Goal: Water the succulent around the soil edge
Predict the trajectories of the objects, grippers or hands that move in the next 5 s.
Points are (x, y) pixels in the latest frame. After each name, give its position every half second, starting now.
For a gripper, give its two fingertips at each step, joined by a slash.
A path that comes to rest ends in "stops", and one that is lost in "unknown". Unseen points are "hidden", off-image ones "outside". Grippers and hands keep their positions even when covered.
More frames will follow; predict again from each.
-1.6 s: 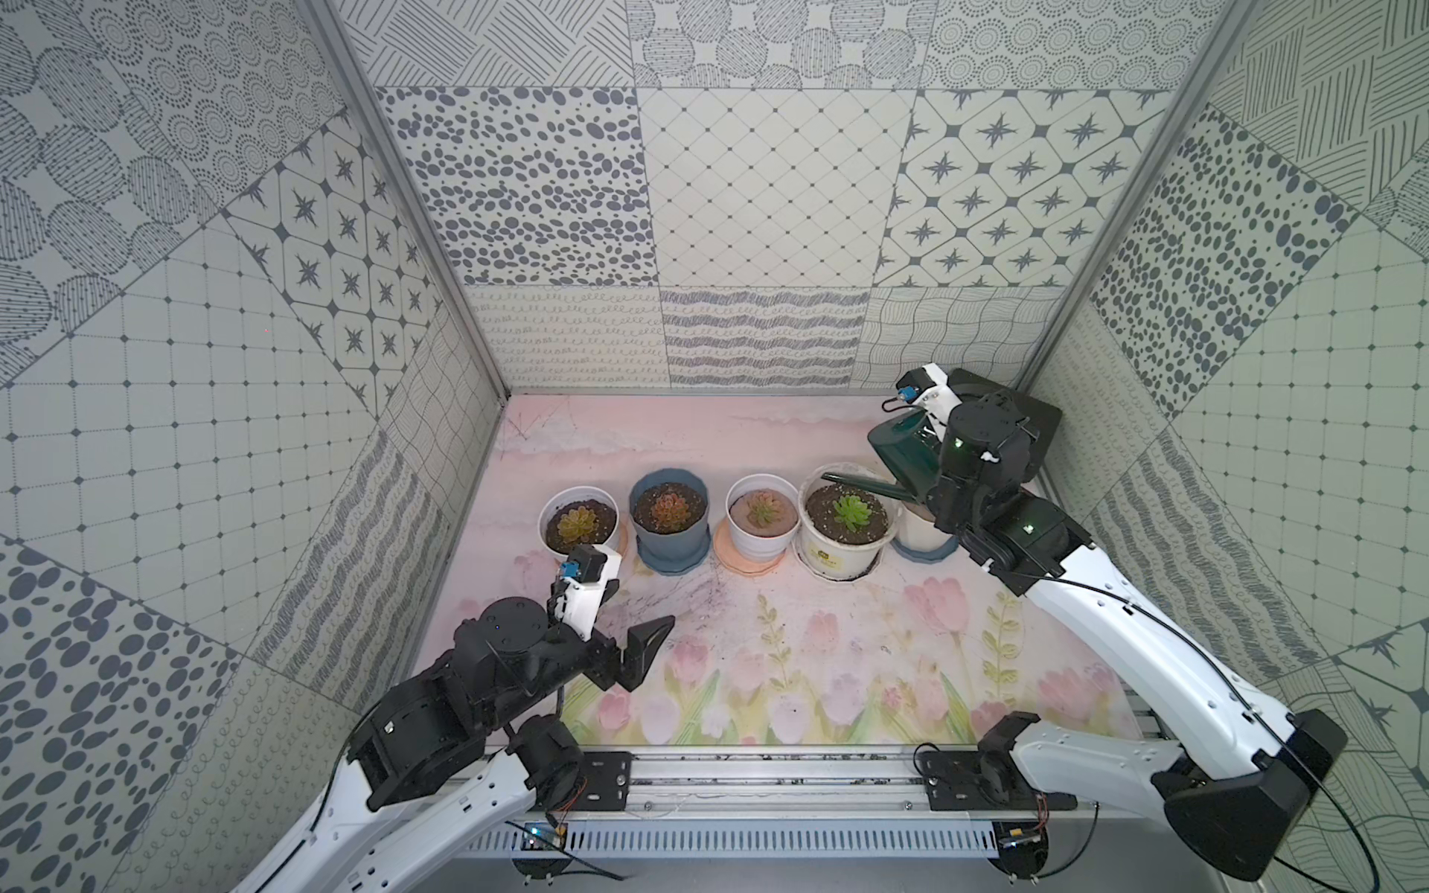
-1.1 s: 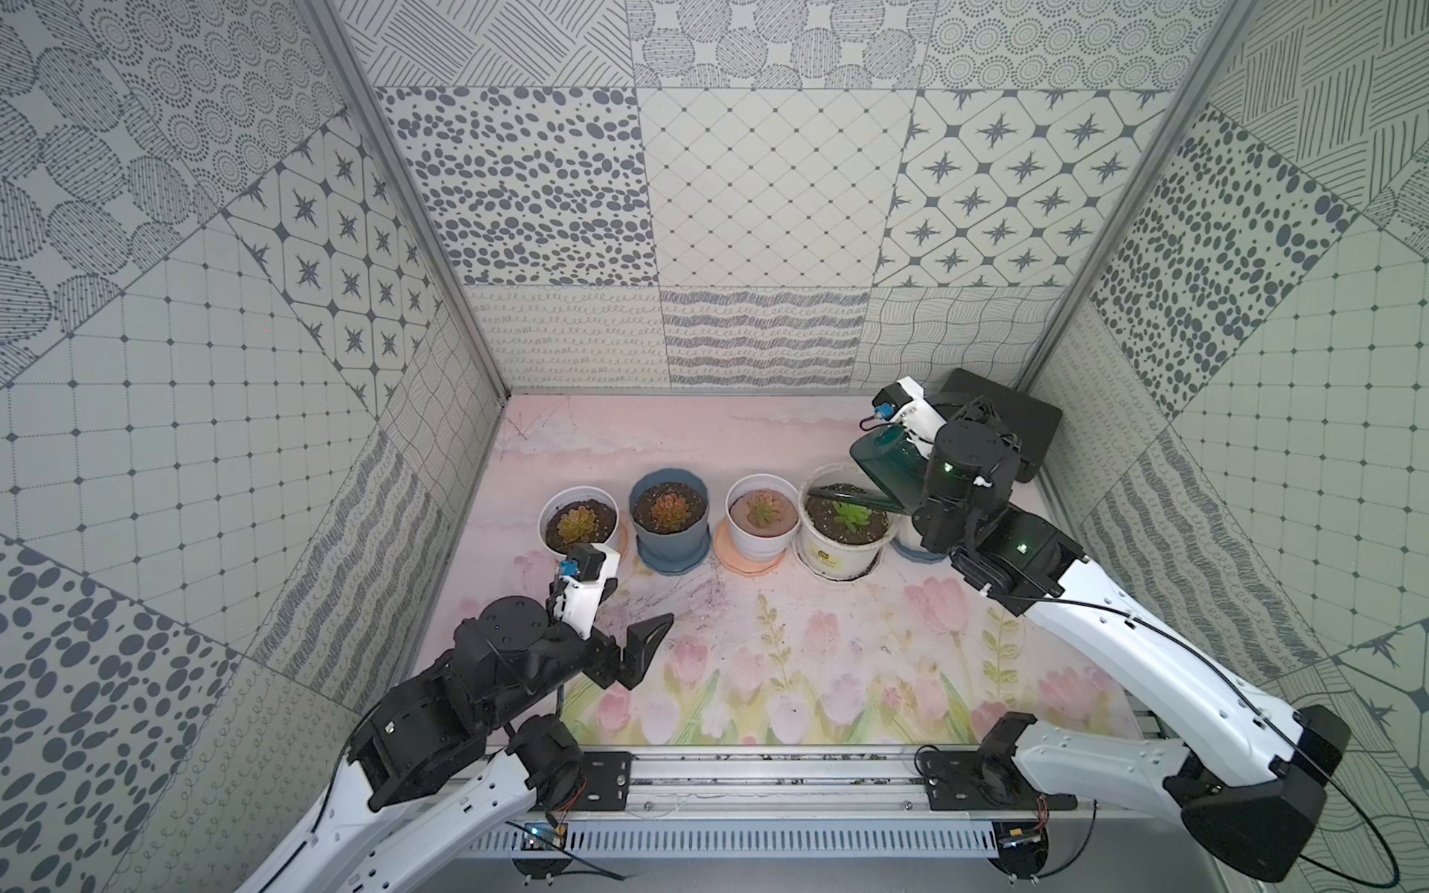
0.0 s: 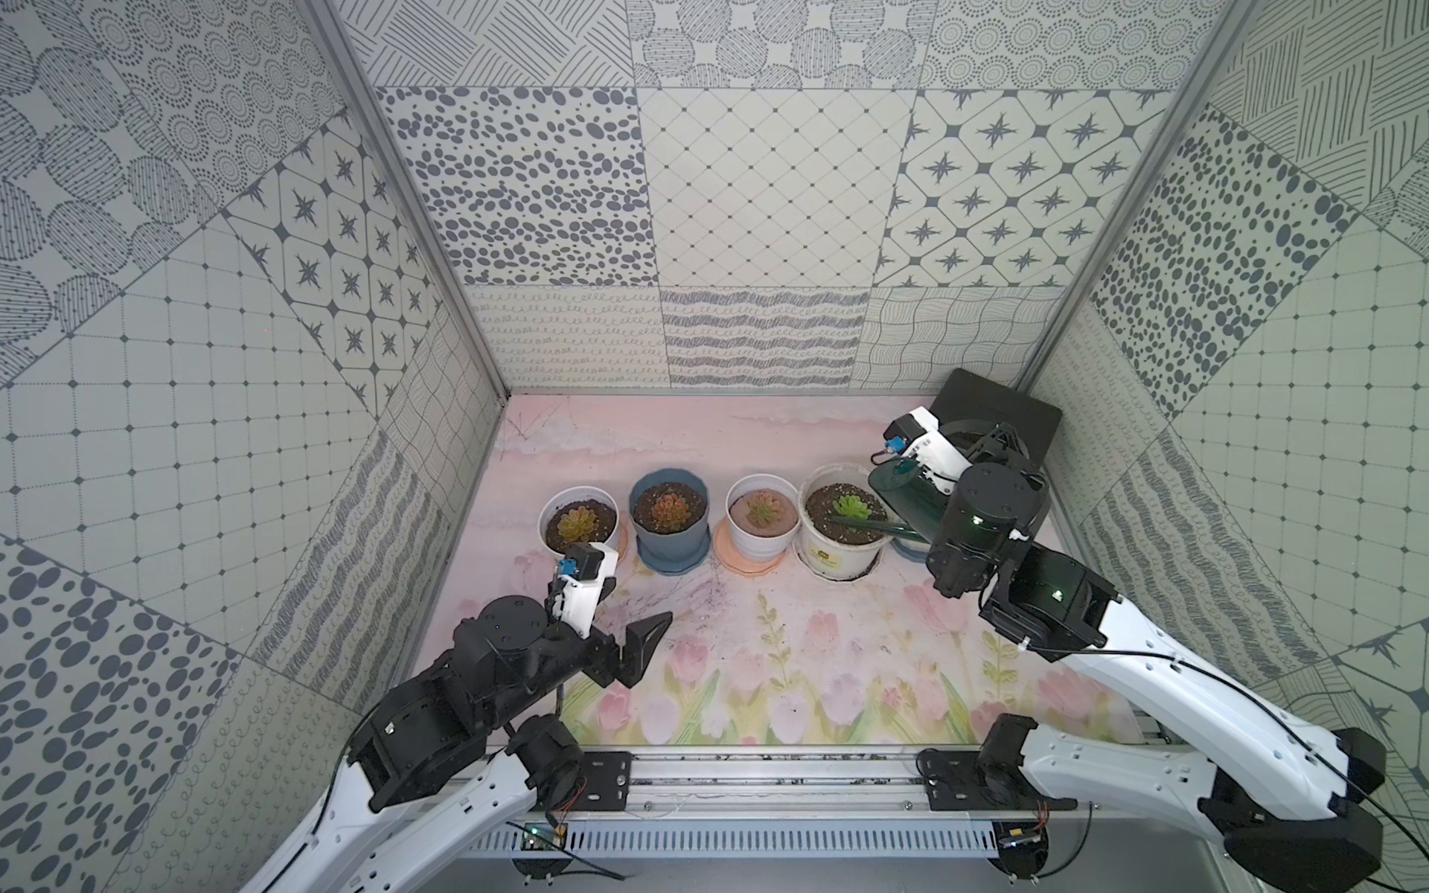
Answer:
dark green watering can: (922, 489) (942, 487) (962, 486) (976, 481) (964, 464) (952, 447) (939, 441) (926, 444) (913, 446) (860, 449) (842, 442)
robot's right gripper: (1005, 432)/(1009, 429) (1035, 443)/(1040, 439) (1058, 443)/(1063, 439) (1061, 428)/(1065, 424) (1049, 404)/(1053, 399) (1014, 381)/(1017, 377) (986, 369)/(990, 365) (976, 381)/(980, 377) (1006, 390)/(1012, 386) (932, 389)/(936, 385) (904, 382)/(908, 378)

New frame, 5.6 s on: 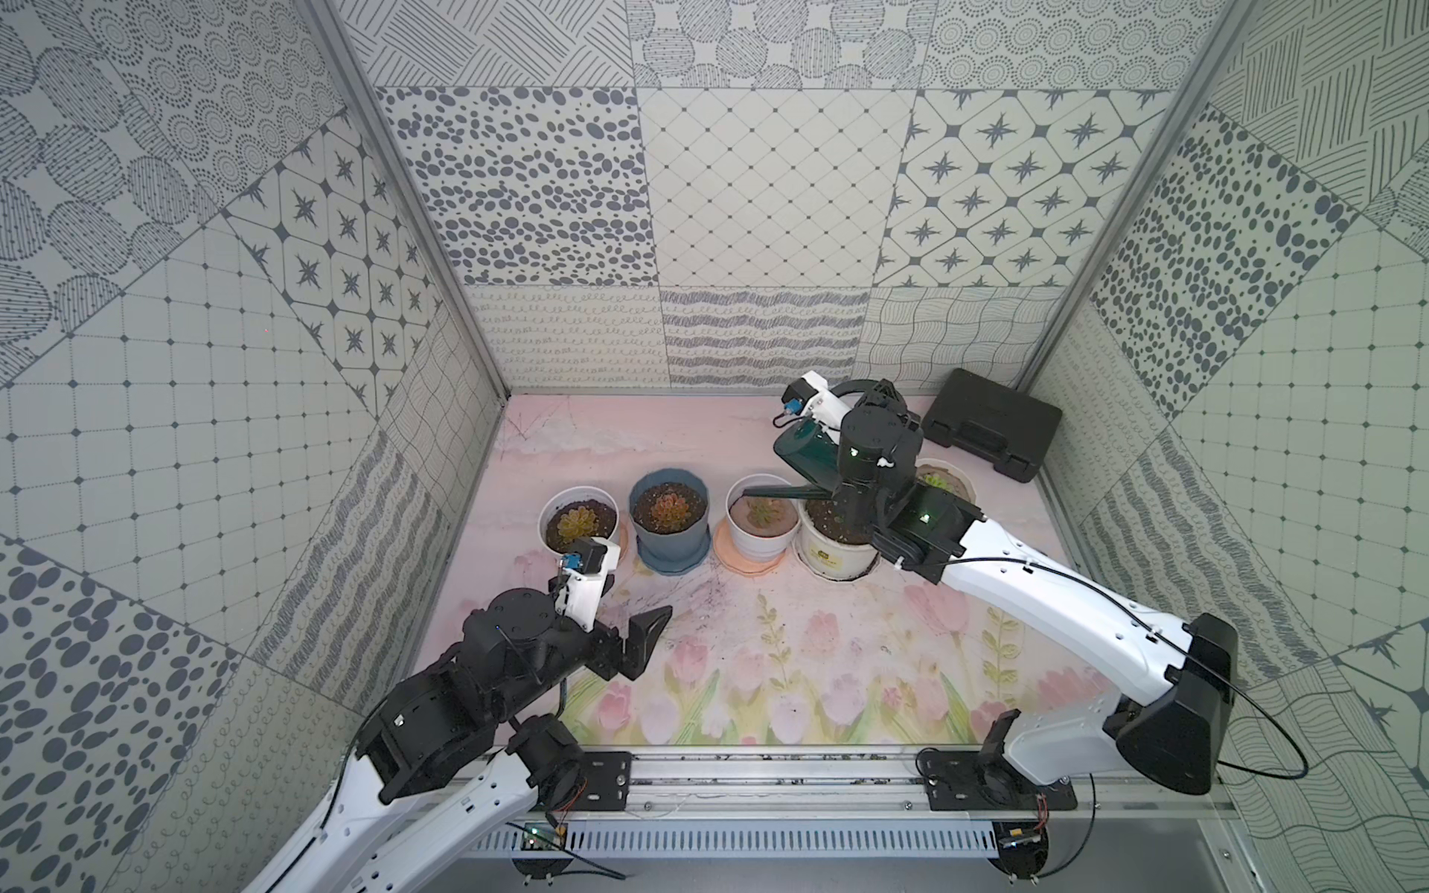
dark green watering can: (826, 449) (818, 454) (822, 458) (838, 468) (856, 475) (864, 474) (873, 467) (875, 457) (872, 448) (863, 439) (879, 441)
robot's right gripper: (885, 387)/(888, 383) (872, 392)/(875, 388) (869, 393)/(872, 389) (899, 399)/(902, 394) (909, 405)/(912, 400) (916, 401)/(919, 396) (923, 393)/(925, 388) (926, 382)/(929, 377) (925, 373)/(927, 368) (915, 365)/(918, 360) (938, 379)/(942, 375)

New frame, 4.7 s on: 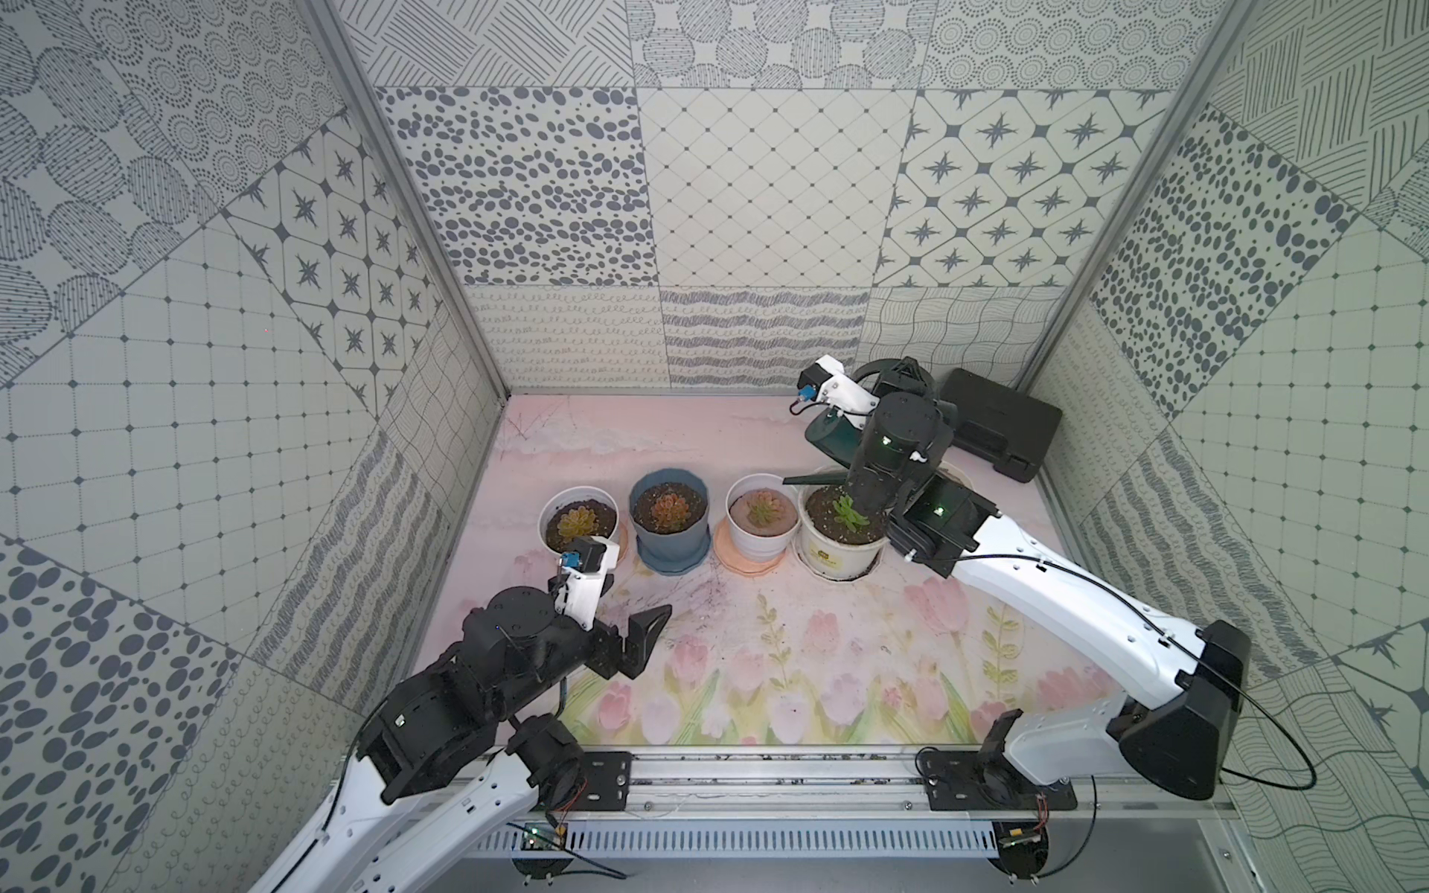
dark green watering can: (860, 435) (891, 445) (871, 480) (851, 511) (802, 491) (770, 467) (744, 463) (728, 457) (723, 449) (735, 439) (747, 433)
robot's left gripper: (614, 578)/(668, 607) (614, 577)/(668, 607) (605, 575)/(662, 602) (576, 566)/(639, 584) (547, 563)/(615, 574) stops
robot's right gripper: (911, 364)/(913, 359) (986, 401)/(993, 399) (976, 466)/(983, 465) (952, 476)/(958, 475) (883, 435)/(889, 432) (841, 398)/(846, 394) (797, 396)/(800, 392) (781, 385)/(784, 381) (771, 380)/(774, 376) (785, 371)/(788, 367) (799, 367)/(802, 363)

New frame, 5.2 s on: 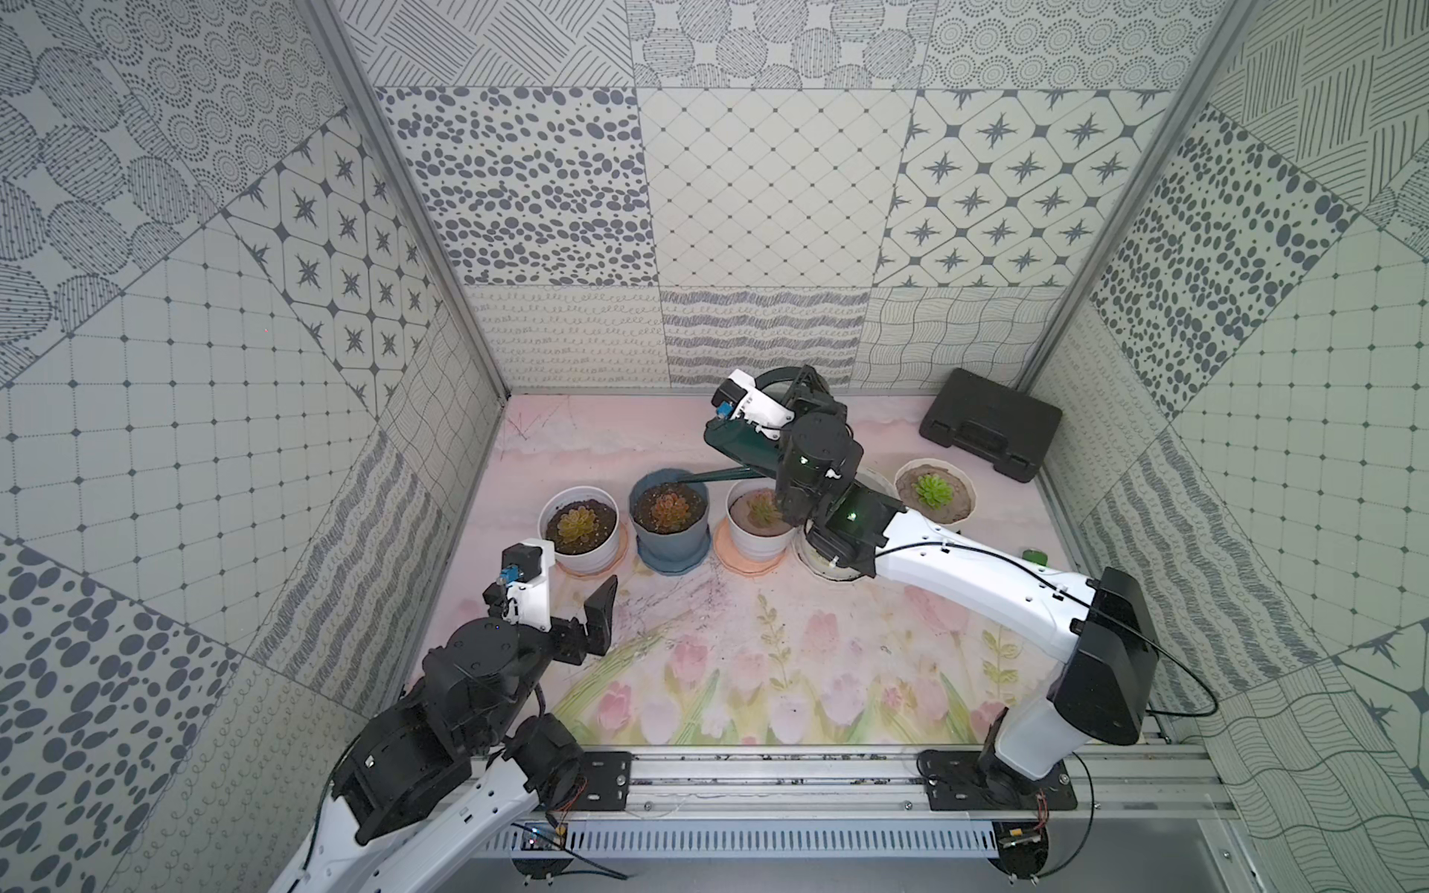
dark green watering can: (757, 435) (763, 447) (768, 459) (769, 470) (753, 475) (727, 469) (715, 459) (720, 447) (735, 436) (750, 438) (768, 440)
robot's right gripper: (807, 370)/(810, 367) (833, 378)/(836, 374) (830, 396)/(833, 392) (817, 406)/(820, 402) (794, 407)/(796, 403) (765, 402)/(767, 397) (747, 392)/(749, 388) (756, 378)/(758, 374) (775, 369)/(777, 365) (791, 370)/(793, 367) (809, 373)/(812, 369)

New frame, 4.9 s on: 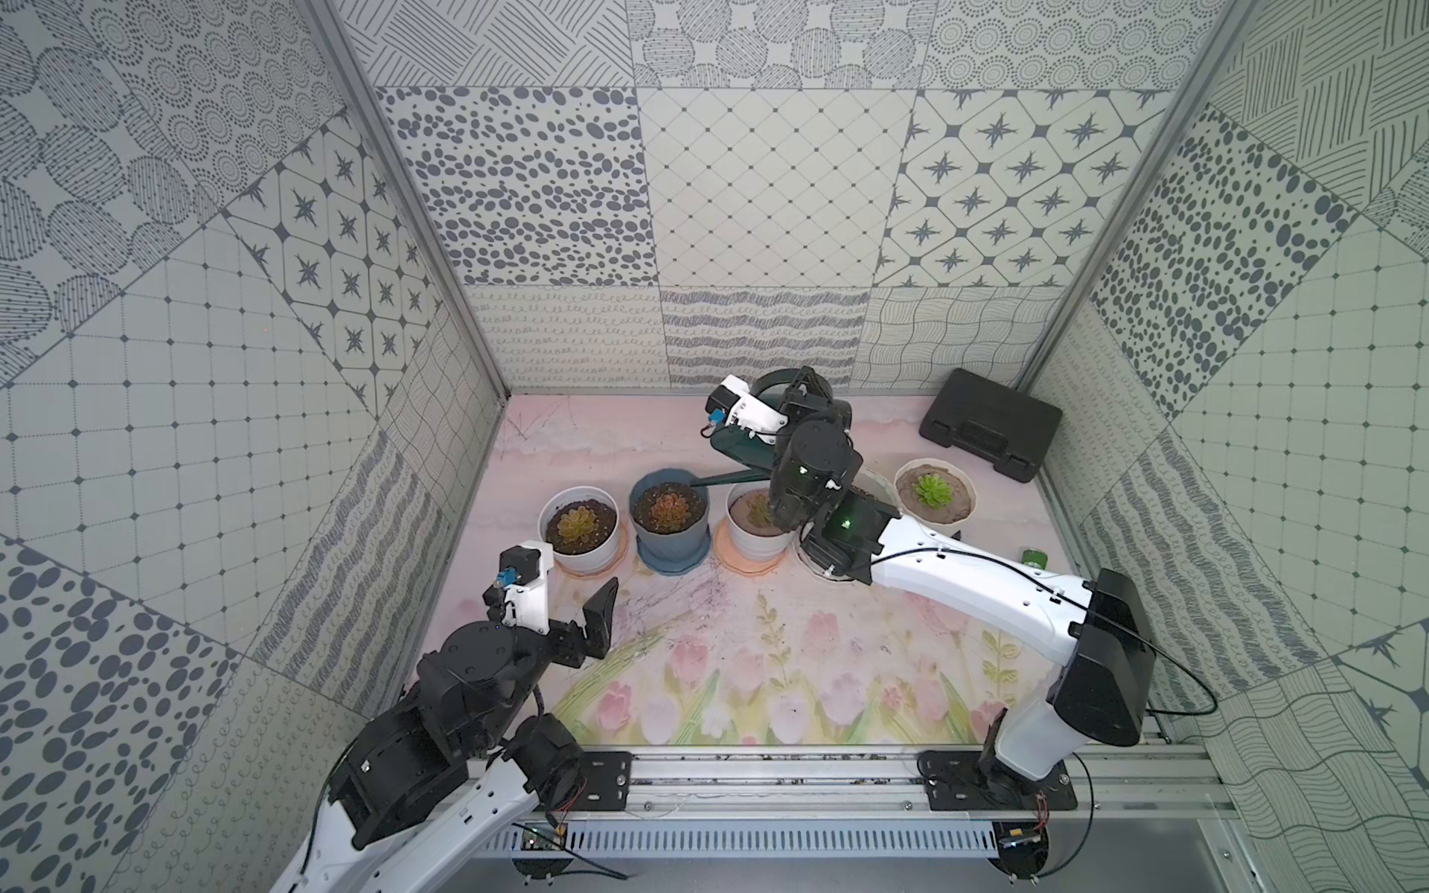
dark green watering can: (766, 438) (773, 448) (770, 459) (761, 469) (771, 466) (804, 469) (832, 502) (841, 517) (836, 524) (824, 536) (794, 585)
robot's left gripper: (547, 566)/(613, 580) (547, 567)/(613, 580) (549, 568)/(615, 582) (599, 576)/(655, 607) (608, 579)/(661, 615) (599, 571)/(654, 601) (660, 515)/(707, 531) (721, 492)/(758, 506) (744, 481)/(769, 484) (746, 472)/(757, 473) (714, 526)/(723, 528)
robot's right gripper: (808, 371)/(810, 367) (814, 380)/(816, 376) (807, 394)/(808, 390) (802, 399)/(804, 394) (812, 404)/(815, 400) (905, 416)/(911, 414) (944, 484)/(950, 484) (942, 513)/(948, 514) (935, 522)/(941, 523) (921, 531)/(927, 530) (879, 593)/(887, 589)

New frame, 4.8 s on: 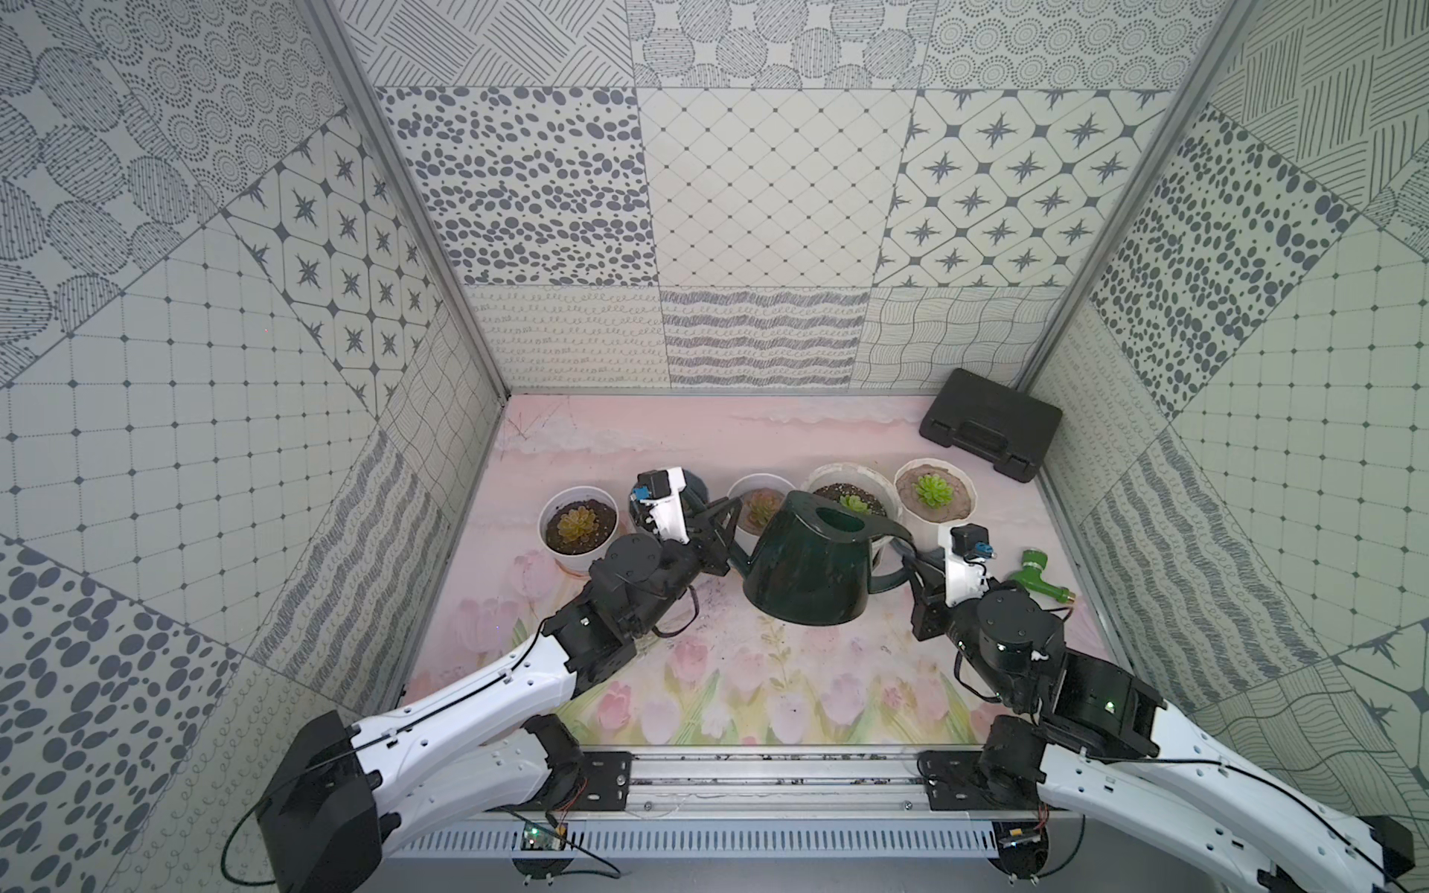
dark green watering can: (811, 558) (768, 625) (766, 668) (784, 661) (786, 665) (787, 670) (807, 665) (849, 652) (874, 646) stops
robot's left gripper: (730, 500)/(739, 501) (701, 554)/(709, 557) (726, 578)/(734, 585) (770, 558)/(774, 566) (787, 563)/(788, 571) (802, 567)/(803, 576) (801, 549)/(811, 587) (772, 582)/(797, 642) (783, 657)/(806, 698) (810, 656)/(831, 684) (821, 621)/(831, 630)
robot's right gripper: (901, 560)/(908, 558) (855, 653)/(868, 640) (851, 667)/(861, 632) (795, 575)/(814, 556) (760, 547)/(772, 538) (762, 536)/(766, 533) (799, 530)/(807, 528) (923, 529)/(932, 533) (978, 563)/(987, 571) (1004, 581)/(1011, 590) (1012, 610)/(1019, 620)

